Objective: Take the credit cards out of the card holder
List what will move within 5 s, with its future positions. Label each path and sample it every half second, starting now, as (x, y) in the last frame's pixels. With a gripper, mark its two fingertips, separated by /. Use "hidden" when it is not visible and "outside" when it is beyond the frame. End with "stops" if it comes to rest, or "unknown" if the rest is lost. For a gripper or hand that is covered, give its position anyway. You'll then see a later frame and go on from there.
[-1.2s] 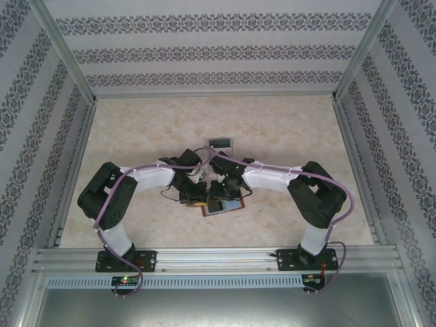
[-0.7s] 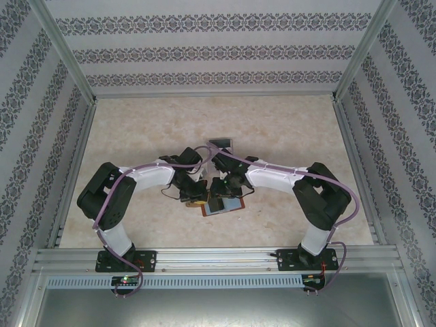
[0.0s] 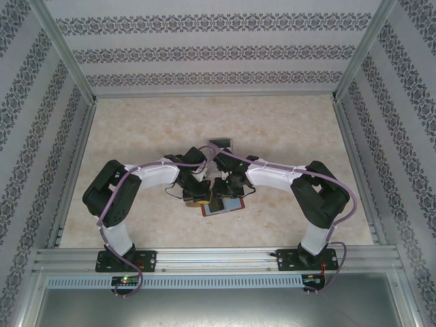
robot's right gripper: (215, 198)/(221, 198) (215, 199)/(221, 199) (215, 200)/(220, 200) (216, 200)/(219, 201) (215, 200)/(217, 201) (217, 200)/(217, 200) (222, 197)/(222, 197) (228, 195)/(228, 195) (223, 196)/(224, 196) stops

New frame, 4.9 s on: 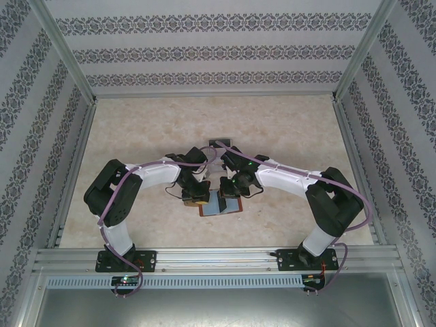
black credit card: (222, 202) (225, 196) (234, 172) (231, 160) (226, 147) (223, 142) (220, 143) stops
robot's left gripper: (209, 202)/(209, 202) (208, 202)/(208, 202) (206, 193)/(207, 193) (195, 193)/(195, 193) (190, 190)/(190, 190) (188, 191)/(188, 191) (187, 192)/(187, 192) (187, 191)/(187, 191) (177, 184)/(188, 182) (159, 175)/(182, 171) (128, 163)/(152, 159)
robot's right gripper: (222, 198)/(222, 198) (225, 193)/(225, 193) (233, 172)/(233, 172) (233, 160)/(233, 160) (225, 144)/(225, 143) (222, 138)/(222, 138) (221, 140)/(221, 139) (221, 139)/(221, 136) (223, 145)/(224, 133) (233, 155)/(242, 134) (264, 154)/(285, 145)

